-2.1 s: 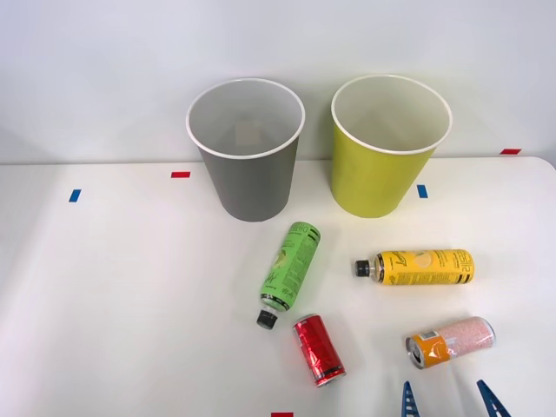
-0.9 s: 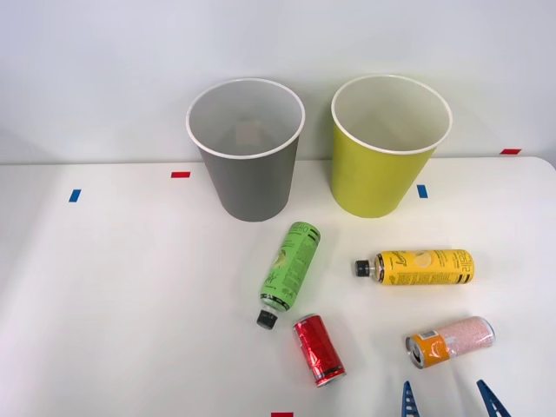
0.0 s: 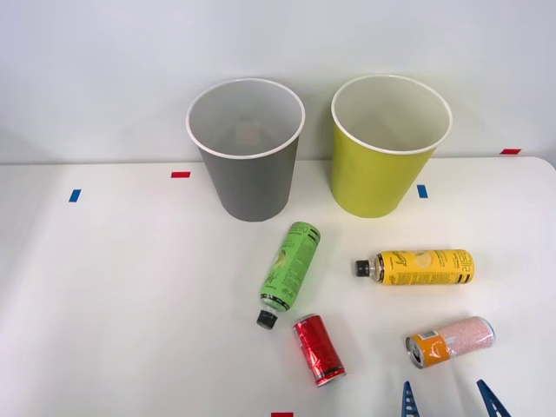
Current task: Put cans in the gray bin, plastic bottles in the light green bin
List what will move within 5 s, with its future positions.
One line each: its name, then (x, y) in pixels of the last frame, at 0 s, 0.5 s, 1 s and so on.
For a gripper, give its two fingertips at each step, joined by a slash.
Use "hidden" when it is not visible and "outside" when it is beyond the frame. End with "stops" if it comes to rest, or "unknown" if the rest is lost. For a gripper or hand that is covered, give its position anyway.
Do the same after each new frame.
robot's right gripper: (410, 386)/(478, 385) (410, 386)/(478, 385) (410, 386)/(478, 385) (410, 386)/(478, 385) (410, 386)/(478, 385) (410, 386)/(478, 385) (410, 386)/(478, 385) (410, 386)/(478, 385) (409, 391)/(475, 390) (418, 369)/(484, 368) (438, 341)/(490, 364)

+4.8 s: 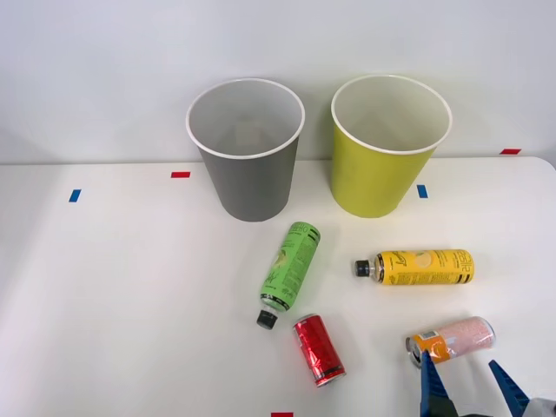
orange and pink can: (451, 342) (451, 342) (451, 342) (451, 342) (451, 342) (451, 342) (451, 342) (450, 342) (449, 341) (453, 344) (469, 345)
robot's right gripper: (430, 353)/(490, 365) (454, 327)/(494, 360) (478, 336)/(513, 387) (490, 318)/(506, 385) (483, 321)/(495, 392) (473, 308)/(490, 373) (461, 311)/(480, 374) (455, 308)/(475, 370) (448, 309)/(468, 368) (457, 328)/(465, 346) (477, 335)/(478, 336)

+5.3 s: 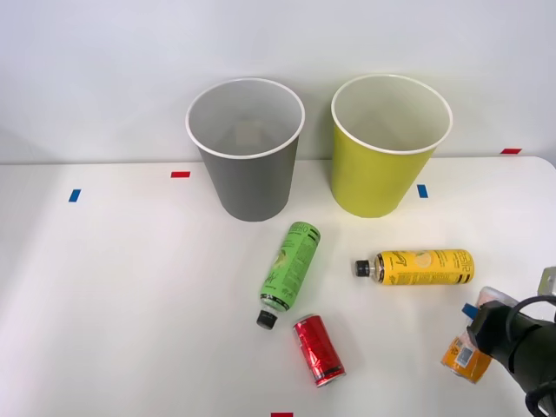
orange and pink can: (480, 334) (453, 267) (419, 207) (374, 159) (314, 120) (254, 81) (237, 90) (248, 154) hidden hidden hidden
robot's right gripper: (481, 316)/(482, 317) (446, 243)/(447, 243) (421, 187)/(422, 186) (359, 127)/(360, 127) (262, 71)/(263, 71) (231, 47)/(232, 47) (219, 46)/(237, 44) (213, 58)/(268, 41) (265, 84)/(322, 66) (361, 167)/(415, 156) (422, 229)/(471, 237)

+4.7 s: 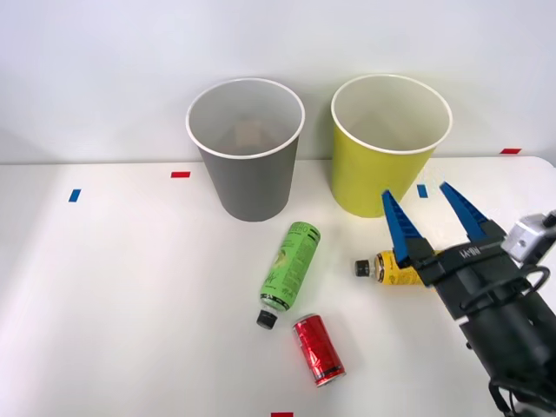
robot's right gripper: (388, 194)/(441, 186) (430, 243)/(477, 257) (436, 264)/(484, 281) (414, 281)/(467, 285) (417, 337)/(480, 331) (419, 377)/(485, 368) (415, 386)/(481, 377) stops

